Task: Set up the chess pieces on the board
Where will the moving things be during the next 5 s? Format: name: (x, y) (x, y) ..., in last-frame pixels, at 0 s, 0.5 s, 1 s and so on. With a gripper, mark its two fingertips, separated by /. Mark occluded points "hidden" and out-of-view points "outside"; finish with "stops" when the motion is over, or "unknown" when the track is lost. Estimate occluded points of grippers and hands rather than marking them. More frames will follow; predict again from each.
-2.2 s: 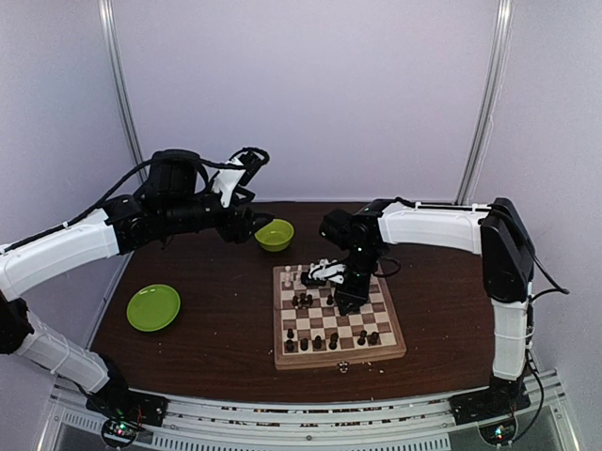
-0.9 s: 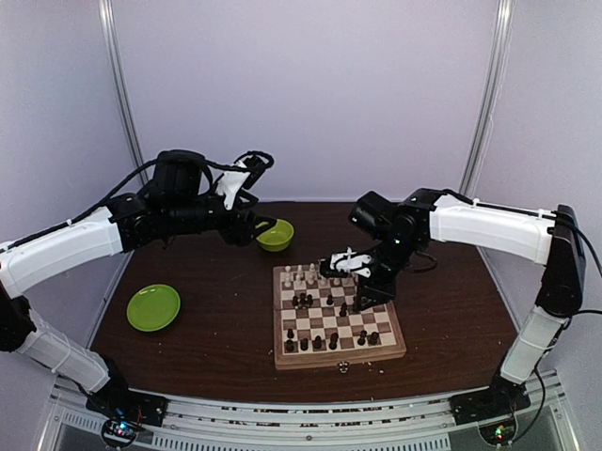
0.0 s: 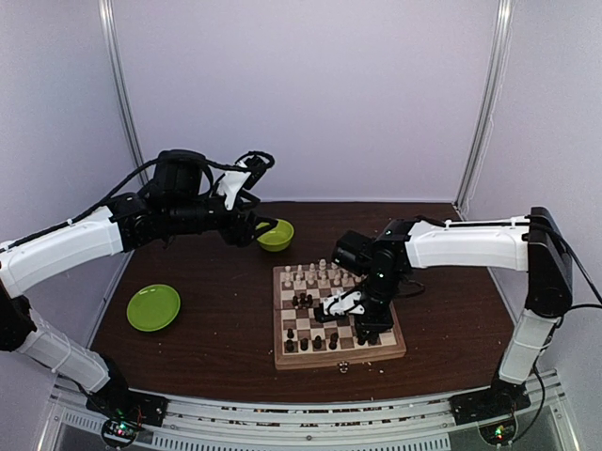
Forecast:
dark chess bishop: (362, 337) (354, 338) (349, 339) stops
dark chess knight: hidden hidden hidden hidden hidden (343, 309) (343, 309) (346, 309) (362, 306) (365, 328) (361, 336)
robot's right gripper: (361, 340)/(360, 331) (356, 338)/(355, 334) (348, 339)/(347, 335) (346, 342)/(345, 334) (350, 314)/(349, 301) (343, 310)/(345, 297) (342, 310)/(343, 301) (344, 306)/(345, 303) (363, 303)/(364, 299) (364, 328)/(364, 325) (360, 336)/(360, 333)

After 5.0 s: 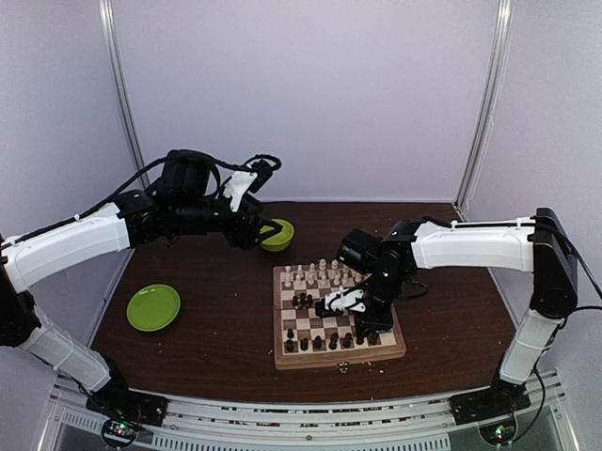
dark chess pawn: hidden hidden (364, 301) (364, 301) (363, 301) (361, 302) (360, 304) (361, 303) (375, 313) (386, 324) (385, 325)
robot's left gripper: (264, 209)/(280, 228) (264, 210)/(280, 229) (278, 226)/(290, 241) (284, 248)/(295, 263) (287, 249)/(297, 264) (287, 249)/(297, 264) (287, 249)/(297, 264) (288, 249)/(298, 264) (292, 246)/(302, 261) stops
robot's right gripper: (360, 336)/(359, 332) (360, 339)/(360, 330) (386, 288)/(388, 277) (376, 299)/(380, 289) (362, 297)/(365, 287) (359, 306)/(361, 299) (358, 307)/(359, 304) (360, 300)/(361, 297) (377, 314)/(377, 311) (386, 323)/(386, 320) (385, 327)/(386, 321)

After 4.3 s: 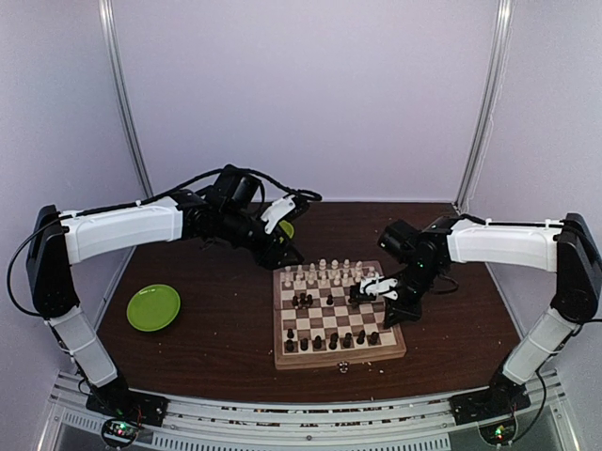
dark chess pawn: (356, 304) (356, 304) (356, 304) (356, 304) (356, 304) (356, 304) (356, 304) (358, 304) (362, 302) (363, 294) (359, 284)
dark chess pawn: (354, 301) (354, 301) (354, 301) (354, 301) (354, 301) (354, 301) (353, 301) (354, 304) (357, 303) (357, 293) (351, 281)
robot's left gripper: (292, 246)/(302, 261) (293, 247)/(302, 261) (294, 247)/(304, 262) (341, 263)/(353, 279) (328, 270)/(339, 287) (283, 270)/(298, 284) (281, 262)/(297, 275) (278, 262)/(294, 275) (285, 270)/(301, 281) (307, 274)/(317, 287) (333, 272)/(340, 295)
robot's right gripper: (387, 324)/(387, 321) (385, 325)/(385, 322) (391, 313)/(393, 302) (414, 274)/(421, 264) (396, 282)/(399, 270) (369, 293)/(367, 280) (362, 298)/(357, 285) (362, 306)/(359, 300) (369, 306)/(368, 303) (364, 295)/(363, 293) (358, 282)/(357, 279)

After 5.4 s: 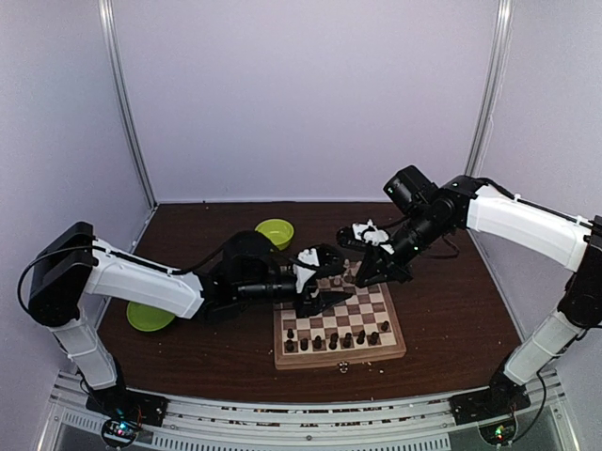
dark chess pawn: (350, 279) (350, 279) (349, 280) (353, 286) (354, 287) (351, 290) (348, 294) hidden hidden hidden hidden
robot's left gripper: (344, 270)/(350, 294) (343, 274)/(348, 292) (346, 274)/(349, 286) (343, 280)/(344, 285) (341, 279)/(346, 295) (351, 281)/(354, 292) (351, 285)/(353, 291) (311, 302)/(313, 307) (302, 293)/(305, 298) stops
robot's right gripper: (358, 284)/(358, 282) (358, 285)/(357, 282) (357, 286)/(357, 283) (364, 292)/(363, 289) (362, 293)/(361, 290) (361, 292)/(361, 290) (363, 294)/(363, 291) (380, 300)/(379, 297) (385, 306)/(385, 302) (384, 309)/(383, 303) (383, 307)/(383, 297)

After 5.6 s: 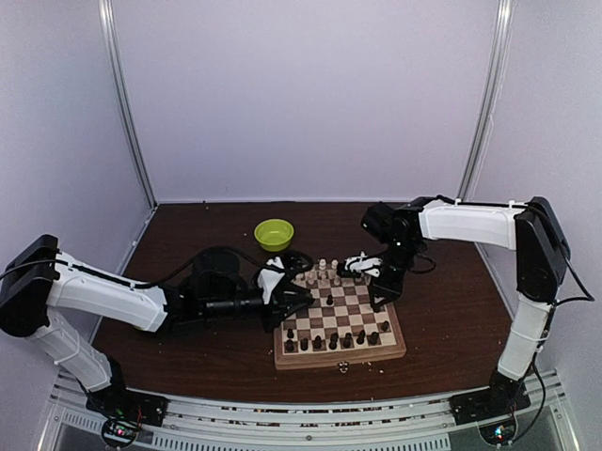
dark chess pawn: (376, 307) (376, 309) (375, 310) (374, 316) (371, 325) stops
dark chess pawn: hidden hidden hidden hidden hidden hidden hidden hidden (347, 225) (342, 198) (341, 194)
robot's left gripper: (309, 294)/(312, 298) (310, 297)/(312, 302) (311, 298)/(313, 303) (311, 300)/(313, 304) (313, 298)/(315, 303) (313, 300)/(315, 304) (313, 300)/(315, 304) (323, 280)/(326, 284) (342, 222)/(345, 223) (335, 188)/(337, 188) (333, 186)/(334, 185)
robot's right gripper: (374, 306)/(377, 297) (374, 309)/(376, 302) (378, 310)/(379, 307) (373, 321)/(373, 318) (372, 326)/(372, 323) (371, 329)/(371, 326) (371, 330)/(371, 325) (379, 305)/(379, 298) (389, 258)/(391, 244) (358, 208)/(362, 200) (347, 185)/(348, 181)

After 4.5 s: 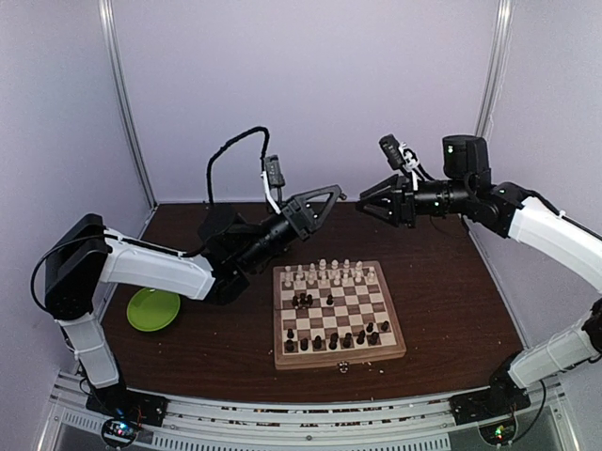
dark chess pawn: (341, 196) (340, 194) (340, 192) (340, 188) (341, 186) (341, 186) (342, 188) (345, 198) (362, 234) (357, 285) hidden
robot's left gripper: (335, 188)/(337, 188) (334, 186)/(335, 186) (333, 185)/(334, 185) (333, 180)/(334, 180) (334, 180)/(335, 179) (335, 179)/(335, 179) (335, 181)/(336, 180) (331, 192)/(338, 191) (256, 134)/(280, 141) (194, 173)/(217, 178) (191, 164)/(214, 169)
robot's right gripper: (357, 205)/(361, 198) (346, 185)/(347, 182) (344, 189)/(345, 186) (343, 193)/(343, 191) (339, 197)/(339, 195) (341, 194)/(341, 192) (341, 189)/(341, 188) (345, 198)/(345, 198) (371, 235)/(371, 233) (362, 289)/(362, 286) (365, 302)/(364, 299)

